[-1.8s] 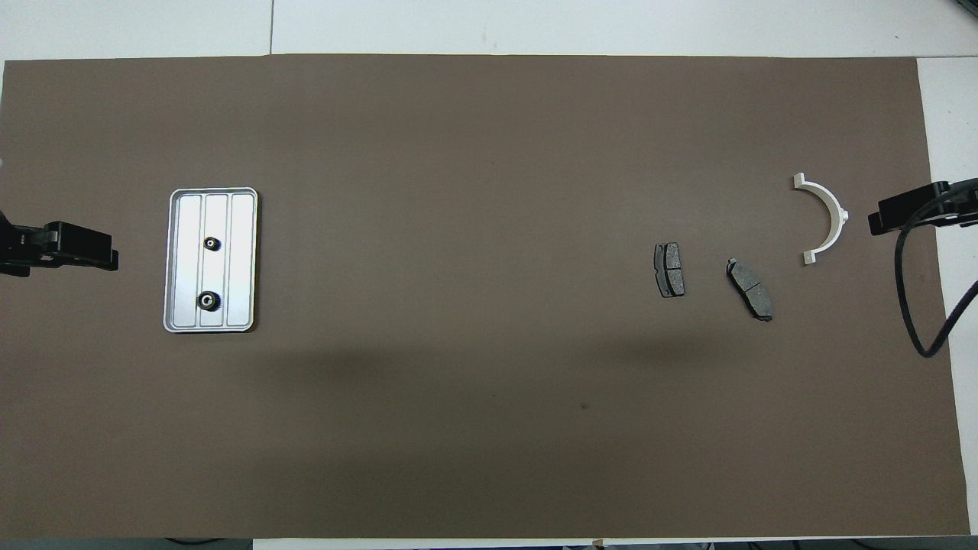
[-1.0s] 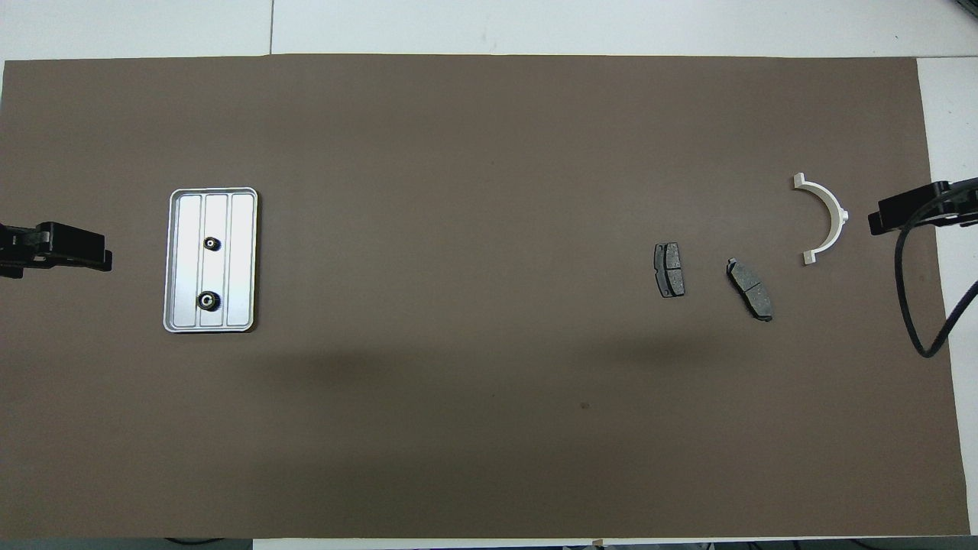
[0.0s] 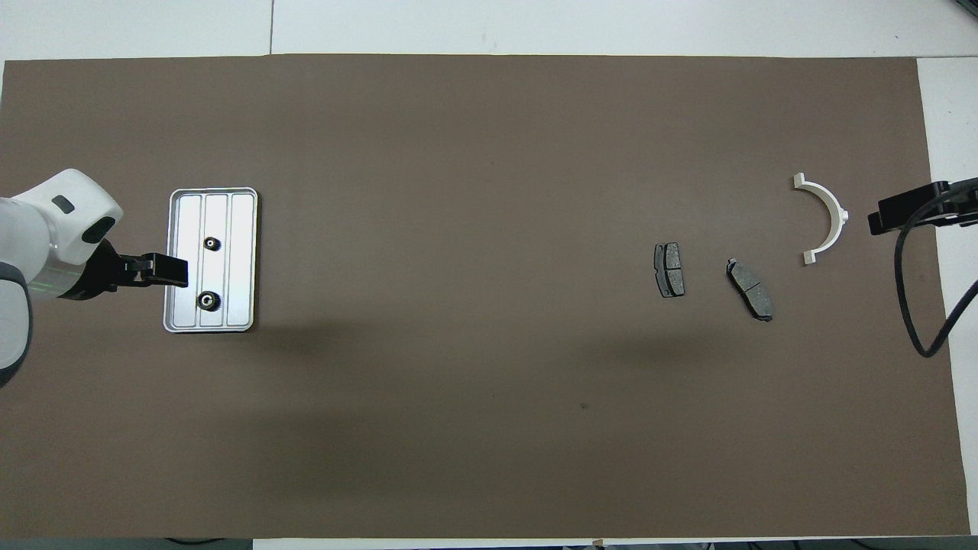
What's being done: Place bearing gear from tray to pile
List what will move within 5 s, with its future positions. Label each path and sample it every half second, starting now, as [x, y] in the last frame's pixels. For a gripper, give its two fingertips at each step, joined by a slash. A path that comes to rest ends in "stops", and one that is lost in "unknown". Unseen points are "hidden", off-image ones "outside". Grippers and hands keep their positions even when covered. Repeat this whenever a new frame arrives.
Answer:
larger black bearing gear: [208, 301] [208, 301] [208, 301] [208, 301] [208, 301] [208, 301] [207, 293] [338, 275] hidden hidden hidden
robot's left gripper: [178, 277]/[110, 282] [205, 298]/[156, 299] [215, 297]/[169, 299] [219, 297]/[185, 299] [222, 296]/[189, 298] [220, 296]/[194, 297] [219, 284]/[198, 286] [346, 265]/[326, 273] [470, 277]/[452, 287] [481, 270]/[464, 280] [486, 285]/[469, 294]
robot's right gripper: [961, 216]/[878, 224] [955, 216]/[873, 224] [954, 216]/[872, 224] [947, 216]/[866, 224] [942, 215]/[862, 225] [941, 215]/[861, 225] [920, 200]/[841, 213] [900, 190]/[823, 201] [891, 189]/[815, 200] [885, 189]/[809, 199] [850, 187]/[777, 192]

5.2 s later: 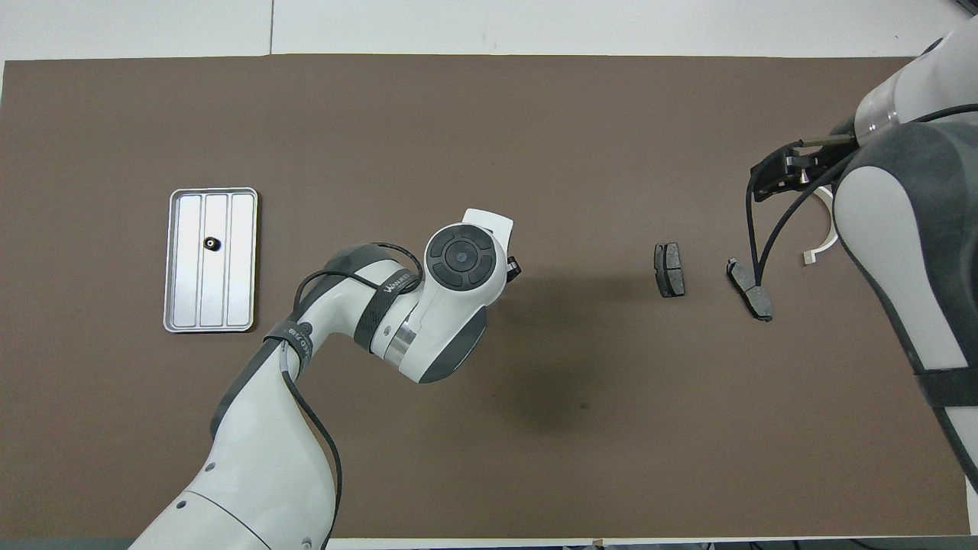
robot's left gripper: [488, 284]/[467, 295] [444, 260]/[394, 283] [294, 243]/[237, 255] [244, 241]/[207, 244] [225, 238]/[191, 241] [220, 239]/[192, 242] [222, 238]/[195, 241] [221, 238]/[207, 239] [208, 238]/[194, 239] [222, 234]/[208, 238] [222, 235]/[208, 238]
robot's right gripper: [833, 190]/[760, 192] [766, 192]/[696, 187] [650, 219]/[586, 204] [548, 247]/[492, 225] [505, 268]/[453, 246] [496, 283]/[445, 264] [505, 285]/[455, 269] [504, 284]/[459, 269] [498, 288]/[458, 276] [500, 292]/[459, 281] [494, 287]/[467, 281]

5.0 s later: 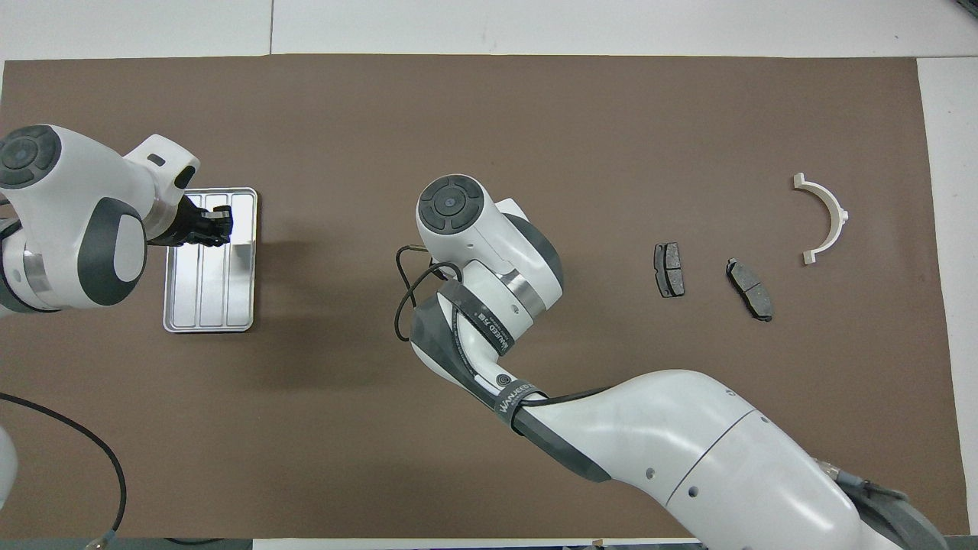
smaller black bearing gear: [212, 240] [212, 240] [212, 240] [272, 233] hidden hidden hidden hidden [474, 286] stops
robot's left gripper: [222, 234]/[208, 238] [222, 235]/[208, 238] [222, 234]/[209, 238] [276, 224]/[263, 230] [404, 246]/[391, 254] [481, 269]/[470, 277] [476, 278]/[465, 285] [471, 270]/[449, 283] [304, 203]/[243, 235] [122, 260]/[40, 285] [100, 269]/[18, 295]
robot's right gripper: [494, 287]/[467, 281] [491, 287]/[469, 282] [491, 286]/[473, 283] [526, 268]/[507, 266] [617, 215]/[596, 215] [675, 184]/[655, 186] [693, 174]/[674, 176] [699, 173]/[680, 176] [700, 172]/[682, 176] [712, 164]/[673, 172] [647, 186]/[589, 181]

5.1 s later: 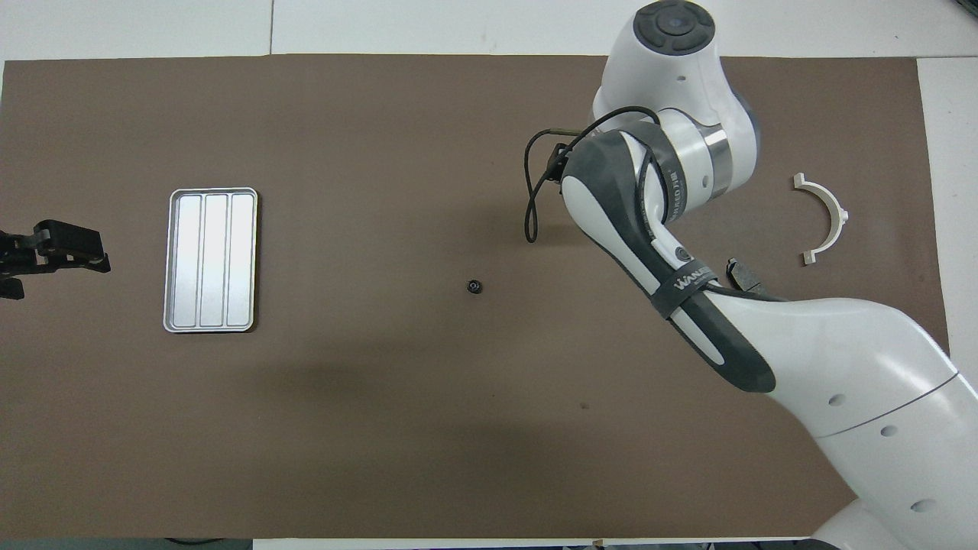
robot's left gripper: [98, 262]/[16, 288] [105, 249]/[28, 275] [115, 245]/[39, 263] [120, 251]/[42, 265] [109, 257]/[28, 271] stops
robot's right gripper: [622, 197]/[564, 187] [548, 236]/[496, 217] [506, 266]/[455, 247] [490, 285]/[440, 267] [498, 285]/[450, 268] [494, 282]/[453, 267] [495, 289]/[455, 275] [488, 289]/[459, 278] [479, 286]/[467, 282] [494, 280]/[480, 276] [585, 222]/[570, 221]

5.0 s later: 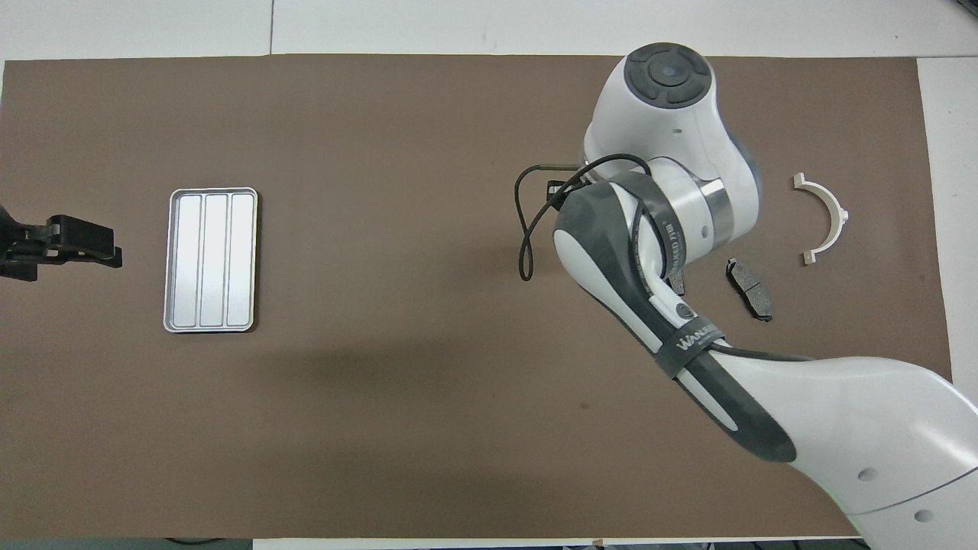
robot's right gripper: [593, 218]/[579, 217] [712, 184]/[697, 186] [753, 180]/[740, 184] [753, 181]/[740, 184] [749, 181]/[737, 184] [757, 179]/[731, 185] [777, 158]/[726, 171] [821, 150]/[759, 168] [900, 164]/[821, 185] [958, 184]/[869, 206] [942, 197]/[857, 217]

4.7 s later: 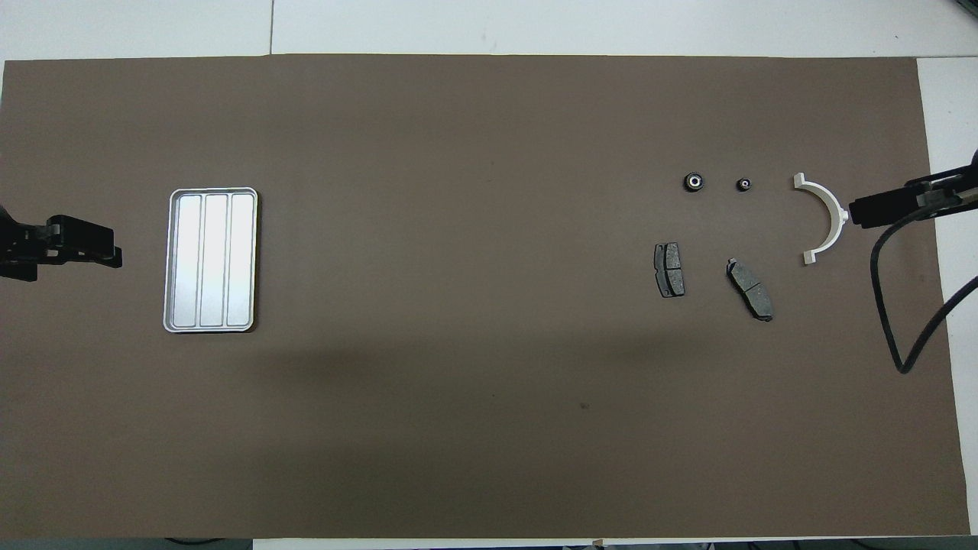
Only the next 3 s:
robot's right gripper: [948, 190]/[860, 211] [942, 196]/[856, 216] [929, 179]/[845, 199] [932, 176]/[847, 196] [920, 176]/[838, 195] [946, 180]/[861, 186] [935, 180]/[852, 187]

